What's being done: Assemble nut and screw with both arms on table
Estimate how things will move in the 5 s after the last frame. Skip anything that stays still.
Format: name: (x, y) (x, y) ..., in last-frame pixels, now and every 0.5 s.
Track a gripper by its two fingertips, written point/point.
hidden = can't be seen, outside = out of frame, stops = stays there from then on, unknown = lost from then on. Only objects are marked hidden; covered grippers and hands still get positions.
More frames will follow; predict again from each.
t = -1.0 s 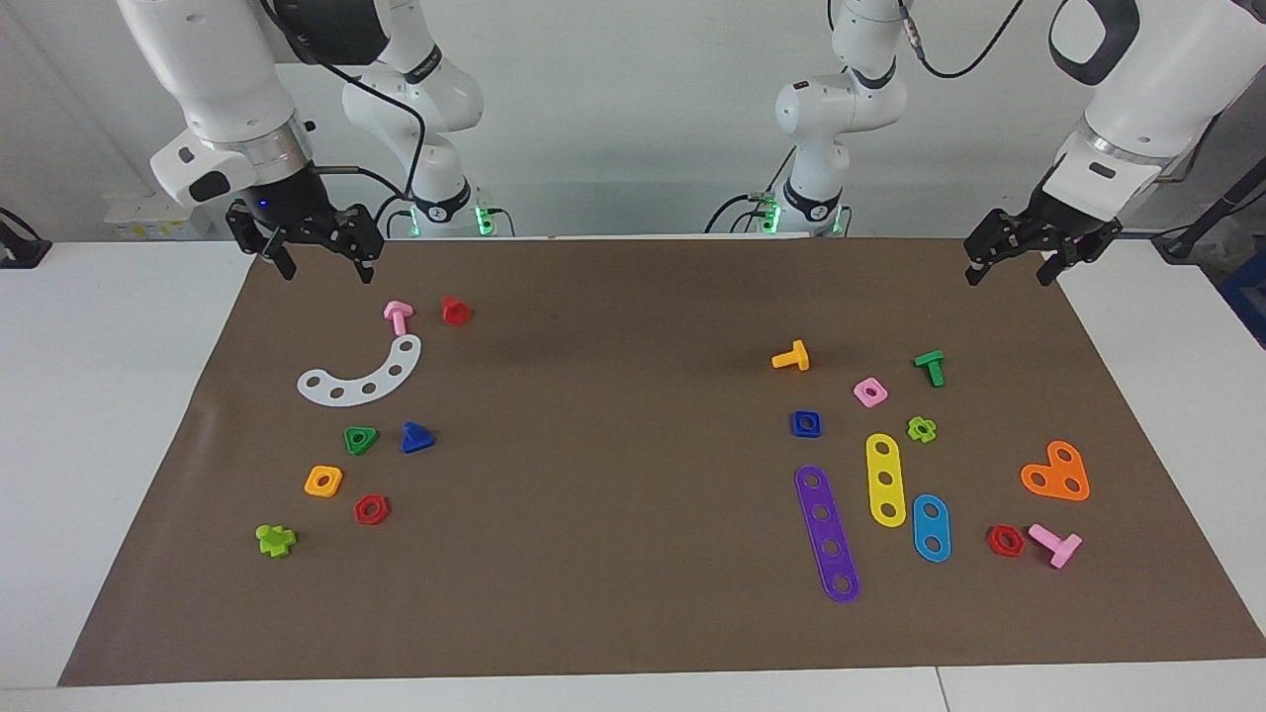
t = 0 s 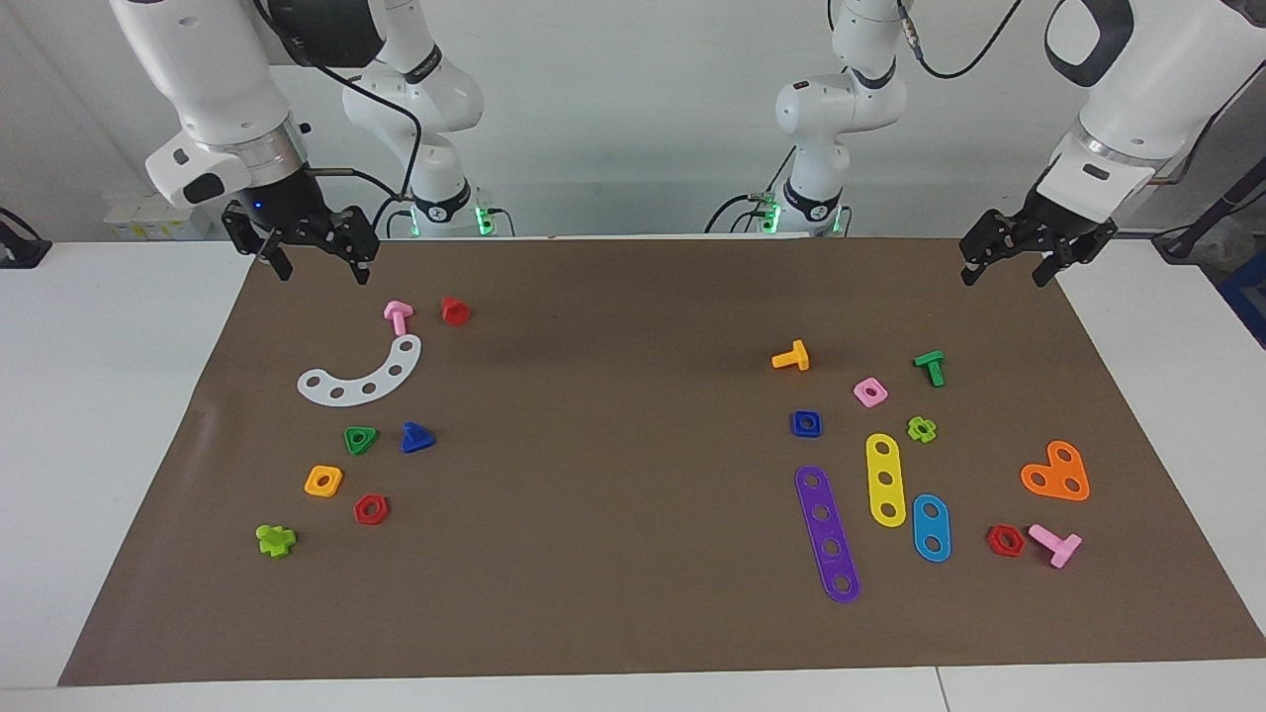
blue triangular-head screw: (415, 437) (415, 437) (415, 437) (415, 437) (415, 437) (421, 437) (507, 429) (597, 417) (632, 415) stops
blue square nut: (805, 423) (805, 423) (805, 423) (805, 423) (805, 423) (805, 423) (811, 421) (822, 409) (794, 400) (731, 396) (661, 398)
robot's left gripper: (972, 279)/(1039, 278) (911, 316)/(972, 317) (837, 372)/(888, 376) (817, 404)/(865, 409) (786, 431)/(829, 436) (791, 427)/(822, 430) (798, 422)/(824, 424) (809, 409)/(837, 410) (789, 400)/(816, 397) (729, 399)/(756, 393) (647, 404)/(672, 397)
robot's right gripper: (289, 275)/(360, 279) (307, 323)/(374, 327) (336, 392)/(396, 395) (367, 436)/(419, 437) (397, 437)/(427, 437) (410, 438)/(421, 438) (496, 428)/(507, 429) (591, 412)/(602, 413) (627, 413)/(637, 415) (582, 412)/(631, 421) (448, 390)/(510, 400)

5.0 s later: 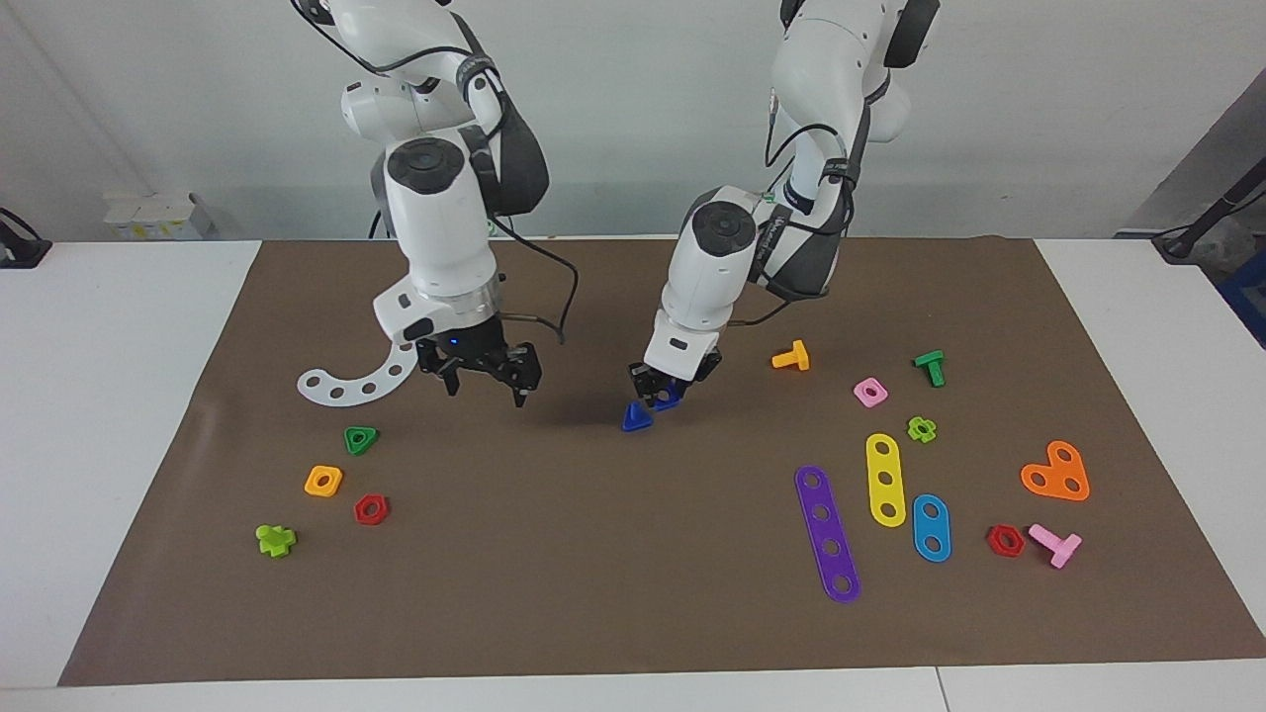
blue square nut: (663, 398) (643, 399) (633, 398) (637, 402) stops
robot's left gripper: (651, 403)/(676, 396) (630, 408)/(654, 400) (616, 406)/(640, 398) (624, 411)/(648, 403) (627, 412)/(650, 404) (621, 416)/(670, 400) (740, 417)/(795, 404) (890, 373)/(951, 375) (956, 317)/(1023, 317) (972, 295)/(1042, 294) (968, 294)/(1037, 294)
robot's right gripper: (457, 392)/(518, 402) (350, 355)/(416, 363) (307, 322)/(377, 328) (304, 305)/(375, 310) (312, 304)/(383, 308) (314, 291)/(384, 295) stops

